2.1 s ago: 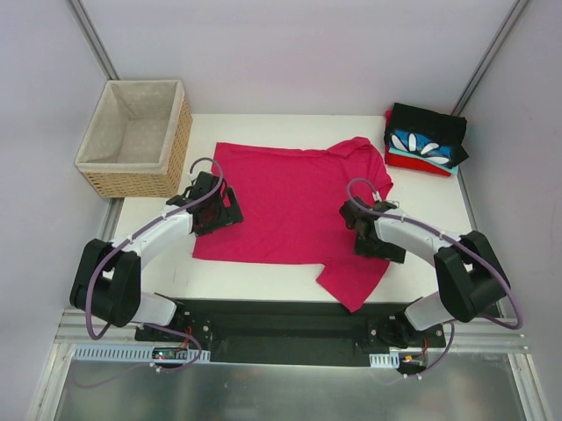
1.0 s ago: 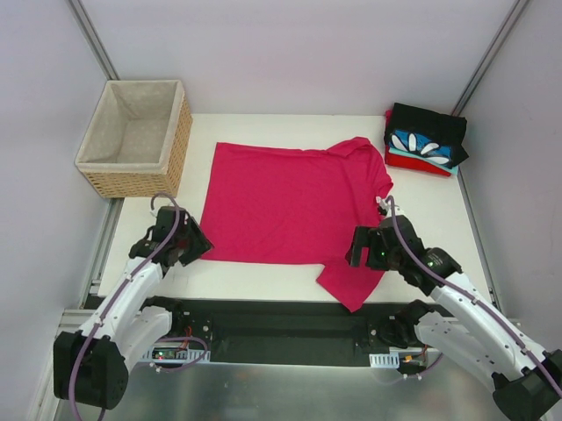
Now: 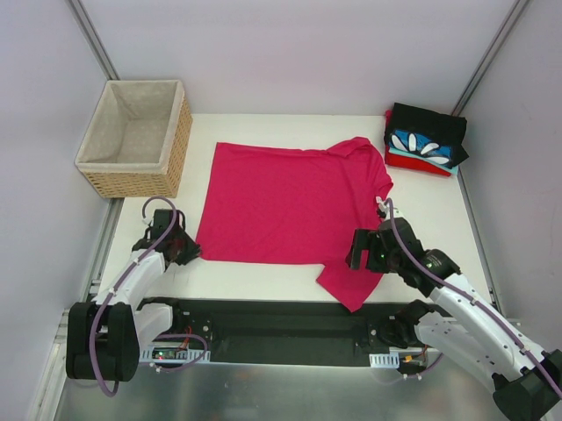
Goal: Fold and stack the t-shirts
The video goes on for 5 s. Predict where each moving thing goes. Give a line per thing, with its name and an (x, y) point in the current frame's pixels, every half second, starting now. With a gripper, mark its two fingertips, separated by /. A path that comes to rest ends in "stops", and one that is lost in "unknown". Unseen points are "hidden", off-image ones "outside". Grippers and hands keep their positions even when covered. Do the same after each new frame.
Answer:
crimson t-shirt: (301, 210) (301, 210) (301, 210) (301, 210) (301, 210) (301, 210) (301, 208) (301, 204) (301, 197) (301, 194) (301, 190)
robot's left gripper: (198, 253)/(200, 251) (199, 252)/(199, 252) (199, 252)/(199, 252) (199, 252)/(199, 252) (199, 252)/(199, 252) (199, 252)/(199, 252) (200, 249)/(200, 249) (200, 232)/(200, 232) (199, 217)/(199, 216) (201, 203)/(202, 202) (202, 198)/(203, 198)
robot's right gripper: (347, 260)/(375, 261) (348, 266)/(377, 268) (345, 291)/(371, 295) (347, 306)/(372, 311) (345, 309)/(361, 312) (350, 307)/(350, 307) (354, 289)/(354, 289) (358, 254)/(358, 254) (364, 224)/(364, 224) (358, 207)/(358, 207) (366, 188)/(366, 188)

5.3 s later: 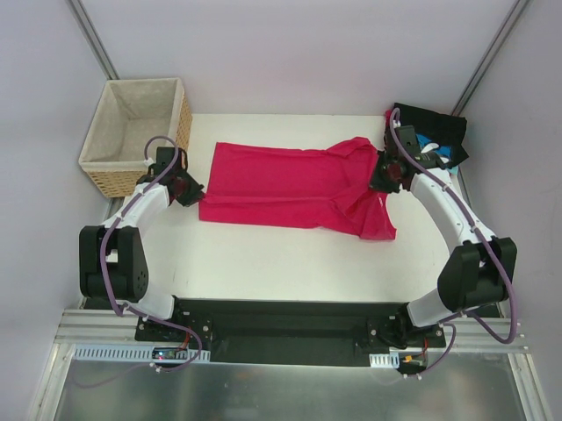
robot's left gripper: (202, 195)/(202, 195) (202, 190)/(203, 189) (204, 184)/(205, 184) (210, 185)/(210, 185) (209, 184)/(210, 183) (202, 186)/(225, 171) (228, 204)/(255, 194) (239, 204)/(264, 194) stops
robot's right gripper: (372, 188)/(372, 188) (375, 187)/(375, 187) (374, 188)/(374, 188) (371, 191)/(371, 191) (367, 184)/(368, 185) (360, 169)/(381, 175) (364, 210)/(387, 215) (381, 216)/(403, 223) (389, 234)/(403, 238) (384, 234)/(396, 238) (383, 225)/(390, 228)

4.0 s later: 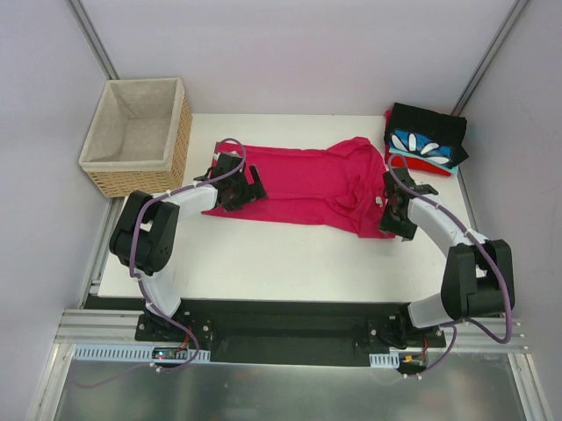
robot's right gripper: (389, 234)/(403, 238) (384, 234)/(396, 238) (383, 225)/(390, 228) (384, 227)/(390, 230) (387, 230)/(397, 234) (388, 234)/(397, 237) (391, 231)/(391, 231) (399, 229)/(399, 229) (410, 229)/(410, 229) (407, 225)/(416, 230) (375, 182)/(392, 190)

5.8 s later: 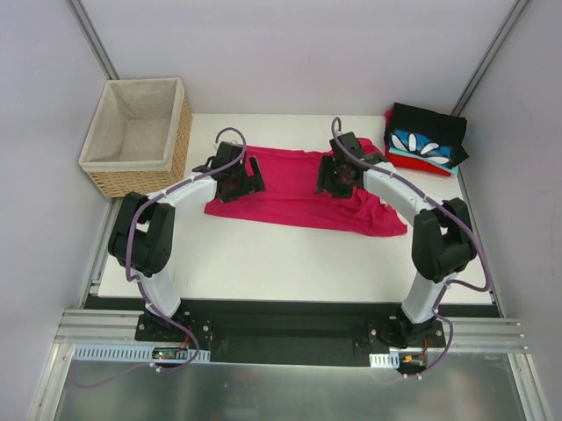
robot's left gripper: (239, 197)/(264, 189) (222, 199)/(248, 188) (225, 199)/(249, 186) (236, 202)/(257, 190) (237, 199)/(258, 186) (231, 208)/(251, 193) (230, 200)/(250, 185) (226, 201)/(247, 185) (224, 200)/(245, 185) (223, 194)/(244, 179) (223, 189)/(244, 175)
robot's right gripper: (316, 193)/(332, 196) (279, 210)/(292, 213) (278, 217)/(288, 220) (287, 211)/(294, 215) (292, 202)/(294, 208) (292, 202)/(294, 209) (292, 203)/(294, 209) stops

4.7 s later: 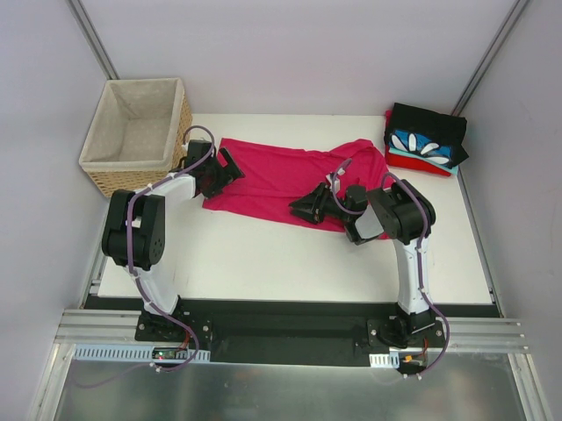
crimson t-shirt: (305, 185) (305, 185) (305, 185) (304, 186) (304, 186) (304, 187) (305, 187) (306, 189) (296, 206) (288, 215) (287, 216)
robot's left gripper: (223, 189)/(244, 175) (223, 191)/(244, 177) (222, 189)/(243, 174) (221, 180)/(242, 165) (224, 162)/(244, 148) (237, 170)/(258, 158) (253, 196)/(273, 187) (257, 197)/(276, 188) (255, 227)/(276, 220) (234, 246)/(256, 237) (230, 242)/(253, 233)
robot's right gripper: (289, 205)/(291, 211) (289, 205)/(291, 211) (288, 205)/(291, 211) (288, 205)/(290, 212) (287, 206)/(289, 212) (291, 202)/(296, 206) (327, 183)/(340, 182) (338, 202)/(353, 202) (339, 204)/(354, 204) (335, 211)/(350, 212) (331, 229)/(340, 230)

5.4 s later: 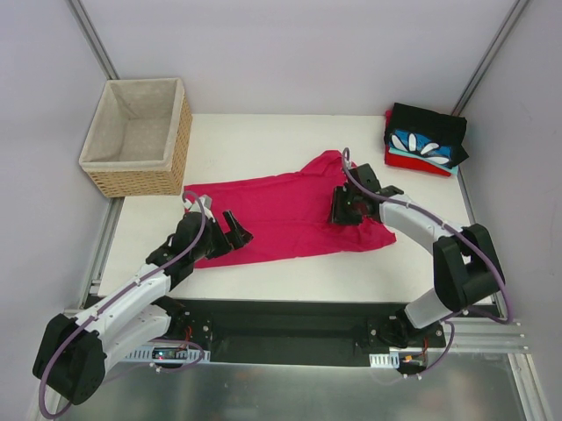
crimson t-shirt: (287, 216) (287, 216) (283, 213) (283, 213) (283, 213) (283, 213) (284, 213) (287, 213) (296, 217) (301, 219) (303, 220)
robot's left gripper: (228, 244)/(251, 235) (226, 244)/(250, 236) (224, 244)/(248, 236) (224, 242)/(249, 234) (222, 241)/(247, 234) (216, 241)/(242, 235) (215, 242)/(241, 236) (214, 243)/(241, 237) (213, 242)/(240, 237) (212, 242)/(239, 236) (216, 236)/(243, 230)
robot's right gripper: (328, 222)/(336, 223) (321, 217)/(329, 218) (299, 198)/(307, 198) (316, 193)/(326, 194) (342, 215)/(353, 216) (353, 223)/(355, 223) (363, 229)/(363, 229) (372, 229)/(372, 229) (386, 244)/(386, 244) (398, 258)/(398, 258) (370, 215)/(370, 215)

